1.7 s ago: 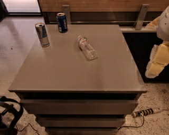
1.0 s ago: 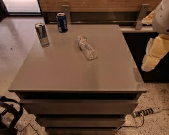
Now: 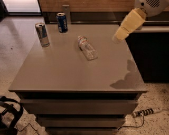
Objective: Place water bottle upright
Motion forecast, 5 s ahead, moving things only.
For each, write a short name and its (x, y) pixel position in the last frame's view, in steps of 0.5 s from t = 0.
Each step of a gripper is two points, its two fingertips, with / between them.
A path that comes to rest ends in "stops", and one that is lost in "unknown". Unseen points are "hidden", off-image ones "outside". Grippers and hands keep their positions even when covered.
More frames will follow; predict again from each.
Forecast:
robot gripper with yellow fingers: (115, 40)/(136, 5) (106, 30)/(132, 2) (97, 26)/(125, 3) (89, 25)/(117, 6) (80, 23)/(109, 9) (75, 29)/(103, 17) (75, 35)/(102, 23) (76, 41)/(103, 28) (75, 44)/(104, 31) (74, 46)/(102, 34) (74, 48)/(98, 37)

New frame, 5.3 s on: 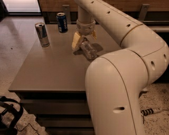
clear plastic water bottle: (87, 48) (87, 48) (87, 46) (87, 45) (88, 44) (92, 38) (96, 31) (98, 29) (101, 27) (101, 27) (100, 28)
robot gripper with yellow fingers: (74, 49)/(96, 39) (79, 49)/(91, 43) (79, 48)/(90, 42) (79, 47)/(89, 41) (79, 46)/(89, 40) (83, 39)/(90, 33) (87, 32)/(91, 26) (90, 29)/(94, 24) (93, 27)/(97, 21) (94, 28)/(97, 22) (93, 29)/(96, 23)

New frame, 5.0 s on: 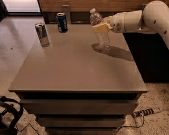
clear plastic water bottle: (100, 28) (97, 29) (95, 30) (93, 30) (93, 30) (93, 30) (93, 33) (94, 34) (95, 34) stops
robot gripper with yellow fingers: (93, 29)/(96, 23) (91, 30)/(94, 23) (88, 30)/(91, 24) (86, 30)/(90, 24) (87, 30)/(91, 23) (87, 30)/(91, 24) (88, 32)/(92, 26) (89, 33)/(93, 27) (90, 33)/(94, 28) stops

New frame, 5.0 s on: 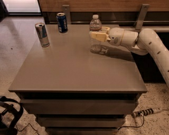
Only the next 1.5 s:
clear plastic water bottle: (96, 35) (96, 34) (96, 34) (71, 45)
robot gripper with yellow fingers: (90, 34)/(95, 28) (90, 34)/(95, 28) (90, 36)/(97, 28) (90, 40)/(100, 27)

